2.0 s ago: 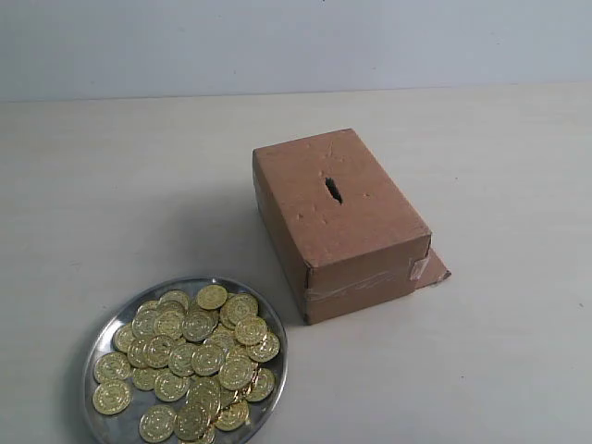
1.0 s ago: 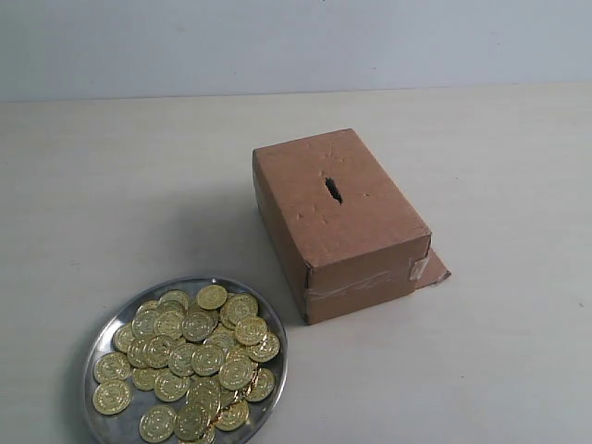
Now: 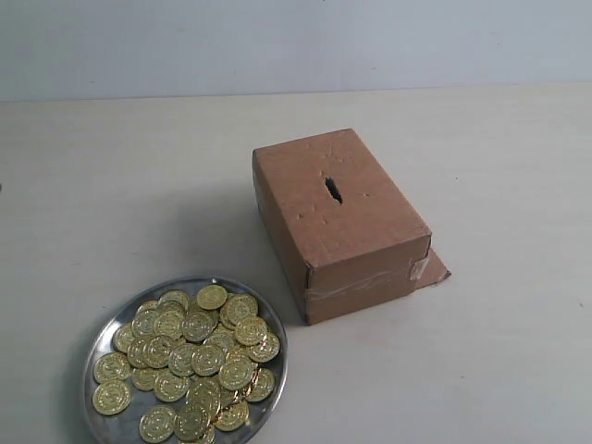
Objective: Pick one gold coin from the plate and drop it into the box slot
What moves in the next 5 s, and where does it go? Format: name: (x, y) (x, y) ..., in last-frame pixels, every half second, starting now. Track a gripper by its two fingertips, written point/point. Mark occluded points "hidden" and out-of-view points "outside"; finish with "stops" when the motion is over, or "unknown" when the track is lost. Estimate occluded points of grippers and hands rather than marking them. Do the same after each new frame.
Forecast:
robot's left gripper: outside (113, 276)/(113, 277) (148, 367)/(132, 384) (190, 346)/(132, 386) (220, 389)/(158, 417) (218, 400)/(156, 425) (216, 402)/(154, 427) (219, 397)/(161, 420) (218, 406)/(160, 427) (229, 421)/(170, 437) (224, 425)/(164, 442)
robot's right gripper: outside (419, 266)/(419, 265) (397, 285)/(397, 285) (397, 285)/(397, 284) (394, 283)/(394, 283) stops

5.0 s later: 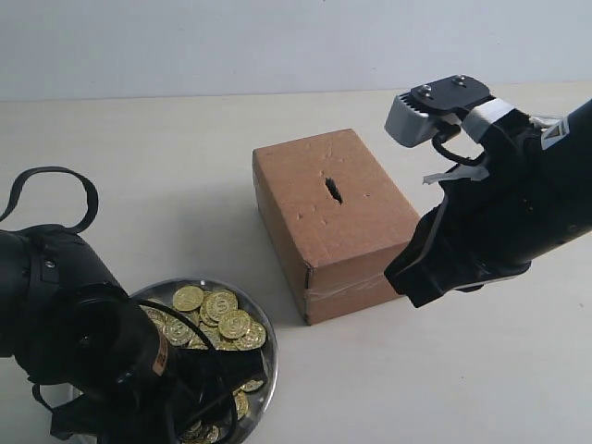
robot's left gripper: (224, 425)/(164, 442) (224, 424)/(165, 442) (221, 417)/(162, 436) (230, 401)/(171, 419) (210, 414)/(150, 428) (215, 411)/(155, 424) (216, 430)/(165, 437) (217, 430)/(166, 437) (217, 429)/(167, 436) (218, 427)/(173, 434) (219, 387)/(175, 401)

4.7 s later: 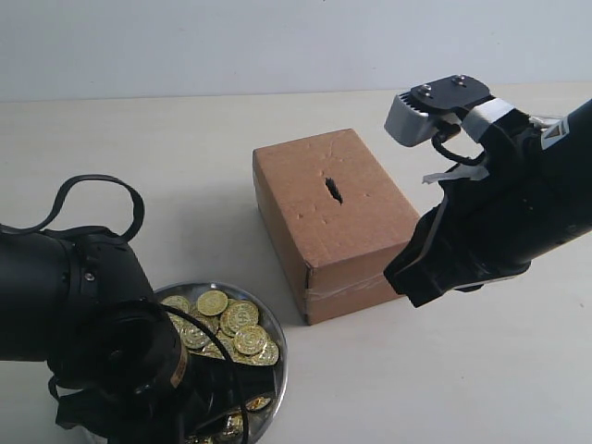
gold coin: hidden hidden (175, 201) (196, 196) (208, 194) (216, 191) (223, 189) (254, 178) hidden hidden hidden
robot's left gripper: (218, 427)/(173, 434) (211, 325)/(171, 350) (174, 186)/(168, 238) (198, 162)/(200, 217) (212, 165)/(214, 222) (219, 164)/(221, 221) (228, 157)/(231, 216) (235, 154)/(238, 213) (216, 115)/(232, 229) (216, 125)/(230, 218) (216, 125)/(230, 218)
robot's right gripper: (391, 282)/(391, 282) (387, 277)/(387, 276) (296, 182)/(296, 182) (246, 203)/(247, 203) (222, 196)/(243, 196) (213, 175)/(241, 177) (214, 181)/(242, 184) (222, 179)/(225, 179) (346, 149)/(347, 149) (334, 178)/(335, 178) (332, 184)/(336, 183)

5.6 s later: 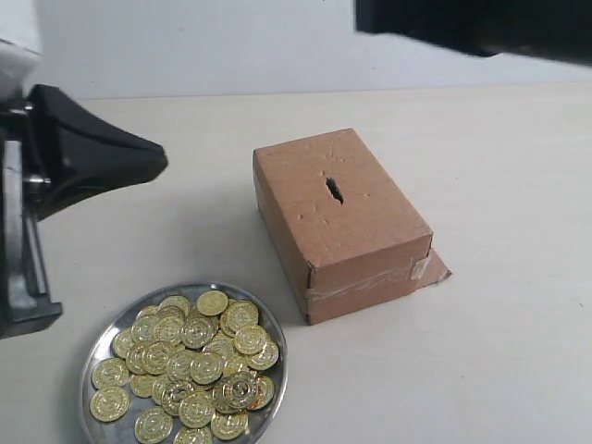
robot's left gripper: (162, 159)/(162, 161) (25, 222)/(26, 223) outside (4, 279)/(4, 280) stops

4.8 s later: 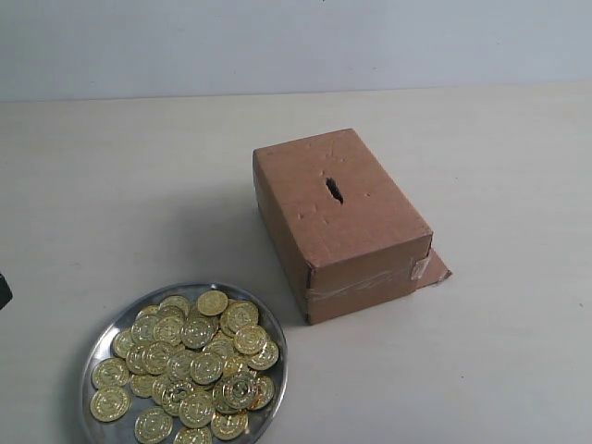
robot's left gripper: (5, 280)/(5, 281) outside outside outside outside outside stops

